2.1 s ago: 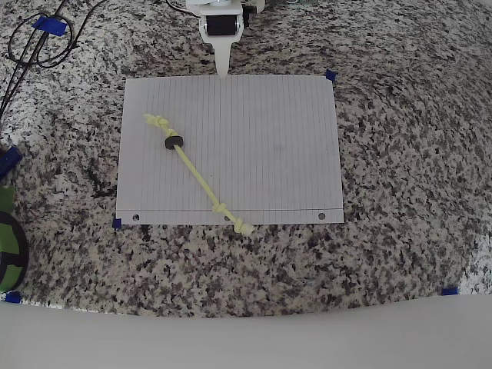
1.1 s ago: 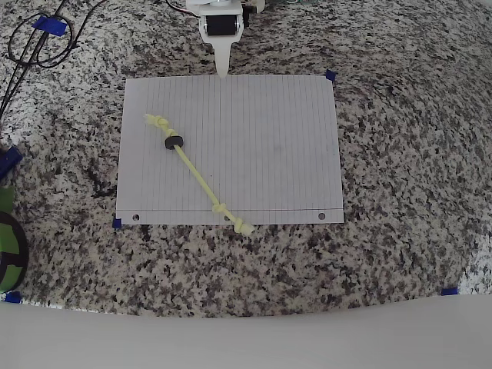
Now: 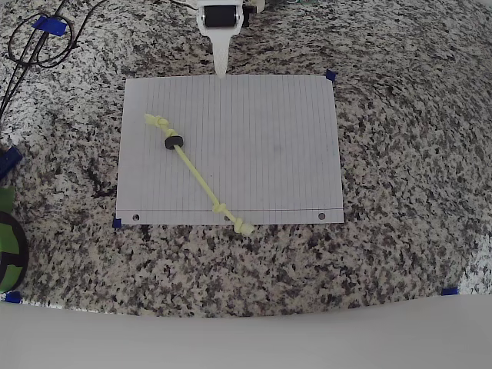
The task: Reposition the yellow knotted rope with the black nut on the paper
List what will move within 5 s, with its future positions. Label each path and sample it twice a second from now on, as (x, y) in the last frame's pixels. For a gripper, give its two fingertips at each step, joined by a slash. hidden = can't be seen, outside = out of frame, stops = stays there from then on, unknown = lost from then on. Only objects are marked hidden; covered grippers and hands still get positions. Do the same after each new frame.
yellow knotted rope: (197, 175) (197, 175) (197, 175) (197, 175) (197, 175) (197, 175) (197, 175) (194, 176) (164, 162) (99, 125) (56, 98)
black nut: (174, 142) (174, 142) (174, 142) (174, 142) (174, 142) (174, 142) (174, 142) (172, 143) (148, 138) (94, 125) (59, 118)
white robot gripper: (221, 76)/(221, 78) (206, 83)/(204, 85) (175, 104)/(170, 109) (170, 106)/(155, 119) (167, 113)/(151, 127) (165, 117)/(150, 130) (165, 119)/(152, 132) (166, 120)/(153, 130) (141, 107)/(134, 115) (85, 76)/(88, 80) (50, 54)/(61, 55)

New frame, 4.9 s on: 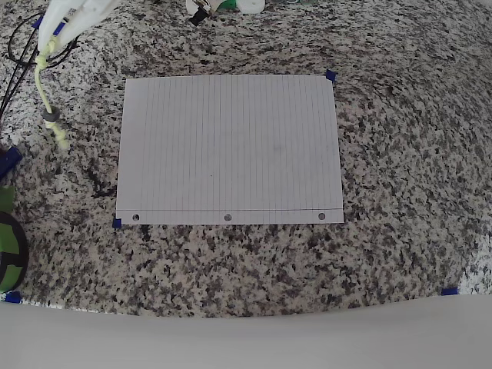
yellow knotted rope: (47, 95) (92, 110) (137, 126) (174, 138) (175, 137) (158, 111) (168, 78) (187, 70) (211, 98) (219, 110) (229, 109)
black nut: (51, 115) (92, 130) (134, 146) (167, 159) (167, 159) (159, 137) (167, 100) (186, 88) (212, 110) (220, 113) (221, 113)
white robot gripper: (41, 51)/(52, 52) (89, 66)/(100, 67) (136, 81)/(149, 81) (176, 92)/(189, 92) (181, 89)/(194, 89) (149, 59)/(160, 62) (161, 30)/(173, 34) (177, 36)/(190, 36) (219, 76)/(234, 75) (248, 88)/(260, 82) (257, 94)/(284, 85)

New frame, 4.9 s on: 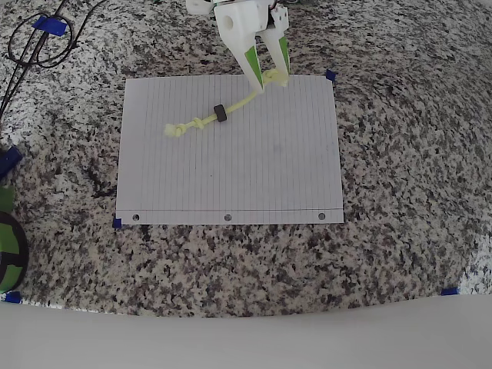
yellow knotted rope: (228, 108) (234, 110) (240, 111) stops
white robot gripper: (261, 92)/(288, 81) (240, 102)/(268, 97) (219, 111)/(249, 113) (202, 110)/(224, 120) (191, 116)/(204, 131) (184, 128)/(199, 142) (175, 133)/(192, 146) stops

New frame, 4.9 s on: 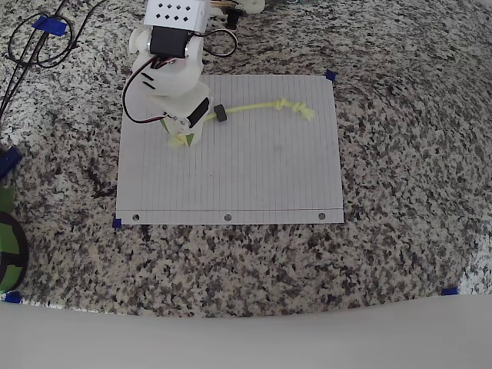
yellow knotted rope: (240, 111) (233, 110) (170, 99) (108, 88) (84, 93) (127, 116) (162, 119) (165, 111) (168, 103) (167, 96) (159, 89)
black nut: (221, 113) (218, 111) (166, 105) (114, 98) (93, 104) (129, 123) (159, 125) (161, 119) (163, 113) (164, 106) (162, 97)
white robot gripper: (173, 136)/(190, 147) (172, 136)/(184, 143) (119, 103)/(123, 109) (66, 70)/(62, 76) (55, 66)/(55, 73) (110, 93)/(126, 99) (150, 98)/(169, 97) (160, 93)/(179, 91) (170, 88)/(188, 84) (167, 81)/(184, 78) (144, 73)/(161, 71)

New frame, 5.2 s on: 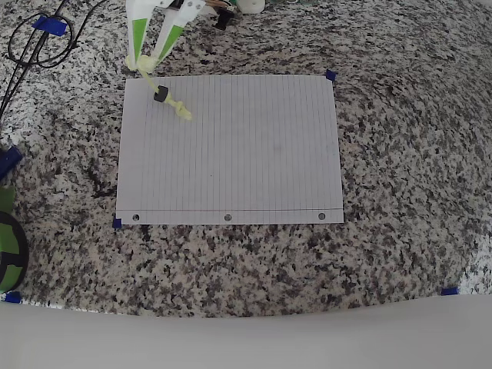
yellow knotted rope: (156, 86) (145, 84) (135, 82) (124, 80) (176, 92) (209, 100) (214, 99) (219, 99) stops
black nut: (161, 94) (144, 89) (128, 84) (111, 79) (154, 96) (180, 105) stops
white robot gripper: (135, 69)/(152, 68) (134, 71)/(151, 71) (133, 74)/(151, 74) (132, 76)/(150, 78) (211, 90)/(221, 85) (261, 97)/(266, 89) (270, 96)/(274, 88) (278, 95)/(282, 87) (261, 100)/(266, 94) (245, 105)/(250, 101) (218, 108)/(226, 107)

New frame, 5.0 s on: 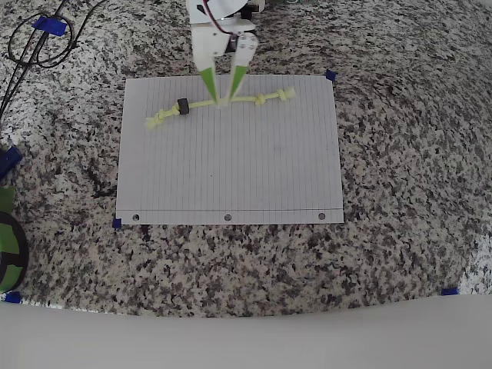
white robot gripper: (218, 108)/(226, 107) (195, 90)/(200, 91) (198, 73)/(201, 75) (204, 73)/(206, 75) (210, 72)/(210, 75) (218, 73)/(218, 75) (228, 73)/(228, 75) stops

